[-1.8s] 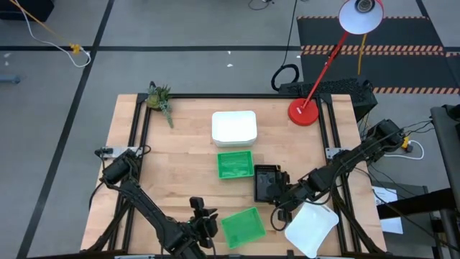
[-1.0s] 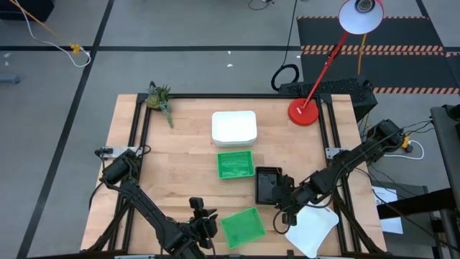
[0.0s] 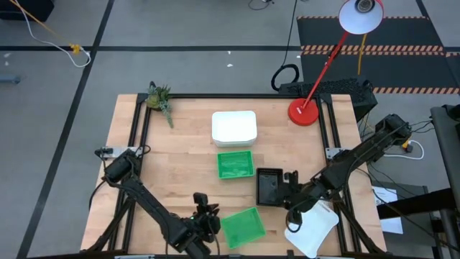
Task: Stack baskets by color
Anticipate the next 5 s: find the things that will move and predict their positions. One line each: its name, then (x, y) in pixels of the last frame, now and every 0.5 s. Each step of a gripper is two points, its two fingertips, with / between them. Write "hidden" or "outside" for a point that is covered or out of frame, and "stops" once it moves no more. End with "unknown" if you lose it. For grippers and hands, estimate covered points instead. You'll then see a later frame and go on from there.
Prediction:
white basket: (311, 227) (311, 227) (311, 227) (311, 227) (311, 227) (311, 227) (305, 229) (295, 234) (282, 225) (264, 182) (246, 139)
robot's left gripper: (218, 204)/(219, 208) (217, 194)/(217, 198) (217, 201)/(217, 206) (219, 203)/(220, 207) (220, 203)/(220, 207) (221, 204)/(222, 208) (222, 204)/(222, 208) (221, 205)/(222, 209) (218, 206)/(218, 210) (205, 197)/(206, 201) (198, 185)/(199, 189)
robot's right gripper: (275, 207)/(275, 202) (278, 216)/(277, 211) (289, 228)/(288, 223) (306, 223)/(305, 219) (305, 216)/(303, 208) (302, 211)/(300, 205) (300, 207)/(300, 207) (298, 216)/(298, 216) (289, 203)/(289, 203) (269, 169)/(269, 169) (254, 114)/(254, 114)

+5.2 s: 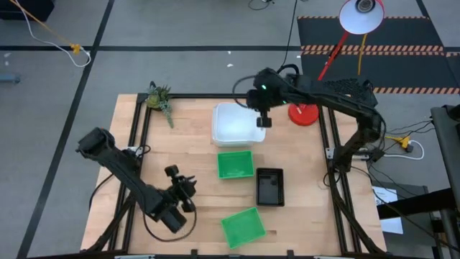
robot's left gripper: (195, 177)/(196, 180) (195, 167)/(197, 171) (198, 164)/(199, 168) (198, 164)/(199, 168) (198, 164)/(199, 168) (198, 165)/(199, 168) (198, 165)/(199, 168) (198, 165)/(199, 168) (198, 165)/(199, 168) (215, 148)/(215, 152) (229, 130)/(226, 140)
robot's right gripper: (249, 104)/(249, 104) (244, 101)/(244, 101) (244, 104)/(244, 104) (245, 111)/(245, 110) (245, 111)/(245, 111) (246, 110)/(246, 110) (247, 107)/(247, 107) (248, 108)/(248, 108) (247, 111)/(247, 107) (253, 128)/(252, 123) (266, 146)/(266, 140)

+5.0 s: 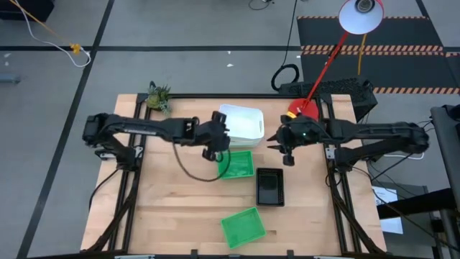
robot's left gripper: (229, 130)/(226, 140) (223, 129)/(222, 132) (222, 128)/(222, 129) (221, 129)/(221, 129) (223, 129)/(223, 129) (223, 131)/(223, 133) (220, 133)/(219, 134) (214, 136)/(214, 138) (218, 174)/(217, 176) (222, 182)/(222, 184) (223, 174)/(222, 176)
robot's right gripper: (266, 146)/(266, 140) (271, 146)/(271, 141) (270, 146)/(270, 140) (270, 146)/(270, 140) (270, 146)/(270, 140) (270, 146)/(270, 140) (270, 146)/(270, 140) (272, 147)/(272, 141) (269, 149)/(269, 144) (267, 148)/(267, 142) (268, 160)/(268, 155)

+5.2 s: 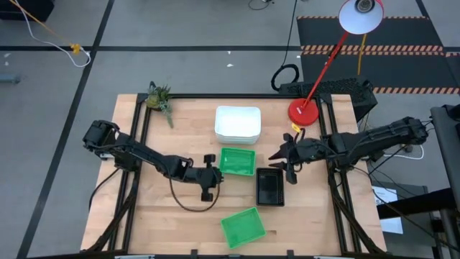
green basket: (243, 227) (243, 227) (243, 227) (243, 227) (240, 229) (236, 227) (232, 216) (234, 193) (235, 170) (235, 162) (235, 158)
robot's left gripper: (224, 178)/(224, 180) (218, 203)/(218, 206) (211, 215)/(210, 218) (206, 221)/(206, 223) (206, 221)/(206, 224) (206, 221)/(205, 224) (200, 208)/(200, 210) (200, 206)/(200, 209) (200, 203)/(200, 206) stops
robot's right gripper: (268, 165)/(268, 159) (263, 198)/(262, 193) (258, 241)/(256, 234) (258, 241)/(256, 233) (258, 238)/(258, 237) (249, 235)/(249, 235) (245, 225)/(245, 225) (246, 197)/(246, 197) (248, 178)/(248, 178) (245, 172)/(245, 172) (245, 168)/(245, 168)

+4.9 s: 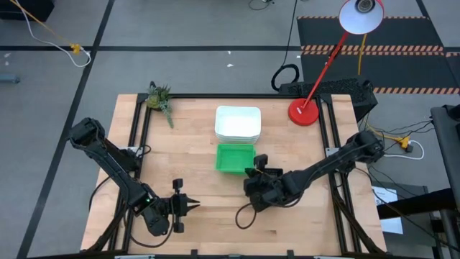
robot's left gripper: (200, 203)/(200, 205) (200, 202)/(200, 204) (200, 202)/(200, 204) (201, 199)/(201, 201) (201, 177)/(201, 179) (190, 161)/(190, 163) (188, 162)/(188, 165) (188, 165)/(188, 167) (184, 170)/(184, 172) (181, 170)/(181, 172) (183, 166)/(183, 168)
robot's right gripper: (245, 168)/(245, 168) (247, 168)/(247, 168) (245, 169)/(246, 166) (249, 176)/(249, 171) (263, 172)/(263, 171) (273, 163)/(273, 163) (280, 158)/(280, 158) (281, 160)/(281, 160) (282, 157)/(282, 157) (284, 154)/(284, 154) (287, 148)/(287, 148)

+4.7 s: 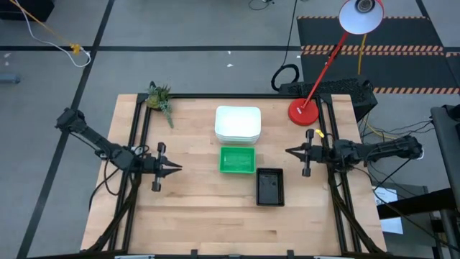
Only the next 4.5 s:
robot's left gripper: (182, 168)/(182, 170) (183, 166)/(183, 168) (183, 166)/(183, 169) (178, 163)/(178, 165) (177, 162)/(177, 164) (180, 158)/(179, 160) stops
robot's right gripper: (285, 151)/(285, 151) (288, 152)/(288, 152) (289, 160)/(289, 160) stops

